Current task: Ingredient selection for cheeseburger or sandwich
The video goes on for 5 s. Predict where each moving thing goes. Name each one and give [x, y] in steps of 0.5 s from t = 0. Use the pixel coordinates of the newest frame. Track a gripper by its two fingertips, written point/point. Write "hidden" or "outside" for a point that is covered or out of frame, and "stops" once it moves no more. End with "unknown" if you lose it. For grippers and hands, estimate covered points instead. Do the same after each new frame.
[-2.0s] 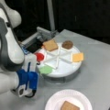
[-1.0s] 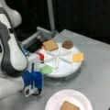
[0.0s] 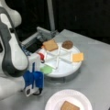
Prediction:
green lettuce slice: [46, 70] [46, 70] [46, 70] [46, 69] [46, 70] [44, 71] [42, 70] [44, 70] [51, 76] [58, 83] [61, 95]
gripper: [43, 75]/[44, 62] [43, 75]/[44, 62] [43, 74]/[44, 65] [44, 71]/[44, 68] [44, 70]/[44, 70] [41, 72]/[41, 71] [39, 69]/[39, 69] [40, 70]/[40, 69] [49, 75]/[49, 74] [55, 81]/[55, 80] [58, 94]/[58, 93]

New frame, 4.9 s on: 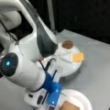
green lettuce slice: [60, 93] [64, 102] [68, 105] [69, 106] [70, 106] [70, 106] [70, 106] [70, 103] [70, 101] stops
gripper: [57, 92]/[58, 91] [62, 101]/[62, 101] [65, 105]/[65, 105] [68, 106]/[68, 106] [68, 107]/[68, 106] [68, 107]/[68, 107] [68, 107]/[68, 107] outside/[68, 104] outside/[67, 100] outside/[64, 98] outside/[61, 92]

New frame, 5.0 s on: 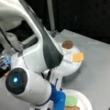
gripper: outside/[61, 92] [52, 96]/[58, 79] [51, 81]/[60, 67] [48, 72]/[58, 61] [50, 63]/[60, 54] [49, 59]/[58, 50] [50, 57]/[58, 49] [51, 57]/[58, 49] [51, 58]/[58, 51] [52, 58]/[59, 50] [54, 60]/[61, 52]

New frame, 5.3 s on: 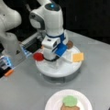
red tomato slice: [39, 57] [39, 57] [39, 57] [39, 57] [39, 58] [39, 59] [39, 61] [39, 64] [41, 66] [43, 68] [45, 69]
bread slice: hidden hidden hidden hidden [49, 46] [48, 46] [45, 48] [43, 49] [41, 52] [40, 54] [39, 56]
brown burger patty: [68, 45] [68, 45] [68, 45] [68, 45] [67, 44] [65, 44] [63, 44] hidden hidden hidden [50, 46]
yellow cheese slice: [78, 57] [78, 57] [78, 57] [78, 57] [78, 57] [78, 55] [77, 54] [76, 51] [74, 49] [73, 47] [71, 46]
gripper: [54, 60]/[61, 52] [55, 61]/[62, 53] [55, 61]/[62, 53] [55, 62]/[62, 54] [56, 62]/[62, 54] [56, 63]/[61, 54] [57, 63]/[60, 54] [59, 63]/[59, 54] [61, 63]/[58, 54] [63, 62]/[57, 54] [64, 62]/[57, 55]

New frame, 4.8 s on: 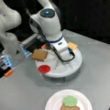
gripper: [63, 62]/[57, 55] [64, 62]/[57, 55] [64, 61]/[57, 55] [63, 62]/[57, 55] [62, 62]/[57, 54] [61, 58]/[57, 50] [60, 55]/[57, 46] [57, 52]/[58, 42] [53, 52]/[61, 43] [48, 54]/[58, 45] [36, 58]/[48, 47]

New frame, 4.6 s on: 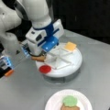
gripper: [46, 55]/[57, 45] [34, 59]/[45, 47] [28, 65]/[37, 53] [30, 74]/[38, 61] [34, 77]/[39, 64] [38, 81]/[41, 68] [42, 79]/[44, 66] [45, 76]/[47, 64] [45, 76]/[48, 64] [44, 76]/[47, 64] [43, 76]/[45, 64]

